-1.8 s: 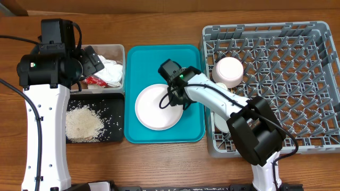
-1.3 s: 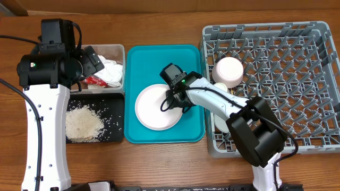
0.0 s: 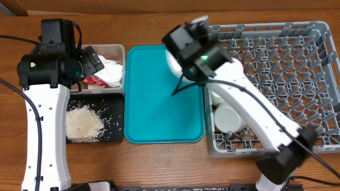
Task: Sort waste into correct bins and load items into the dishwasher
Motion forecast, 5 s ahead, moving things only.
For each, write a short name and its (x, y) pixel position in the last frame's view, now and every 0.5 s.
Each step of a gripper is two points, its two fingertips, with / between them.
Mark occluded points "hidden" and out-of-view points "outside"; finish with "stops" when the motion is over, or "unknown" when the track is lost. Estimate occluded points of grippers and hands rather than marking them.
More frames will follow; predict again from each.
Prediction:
pink plate: (190, 56) (267, 53) (268, 60) (268, 65) stops
robot's right gripper: (220, 47)/(220, 47) (290, 46)/(290, 46) (293, 58)/(293, 58) (278, 55)/(286, 55) (251, 47)/(282, 47) (226, 48)/(255, 50) (227, 46)/(256, 48) (266, 46)/(306, 49) (318, 122)/outside (276, 107)/(308, 105) (253, 102)/(280, 95)

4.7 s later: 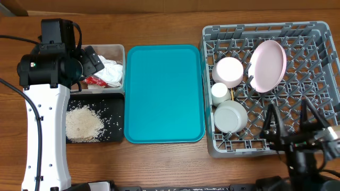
robot's left gripper: (66, 80)/(94, 63) (66, 80)/(94, 63) (66, 80)/(94, 63) (66, 80)/(94, 63) (66, 80)/(94, 63) (66, 80)/(94, 63) (66, 83)/(94, 66) (68, 126)/(98, 110) (61, 111)/(86, 97) (73, 114)/(95, 103) (81, 119)/(102, 108)
robot's right gripper: (271, 103)/(301, 98) (246, 105)/(272, 98) (238, 110)/(261, 107) (235, 112)/(261, 106) (239, 111)/(267, 105) stops

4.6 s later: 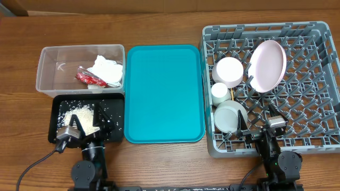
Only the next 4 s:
robot's left gripper: (76, 115)/(97, 104) (81, 120)/(102, 108) (82, 117)/(109, 109) (87, 114)/(116, 111) stops

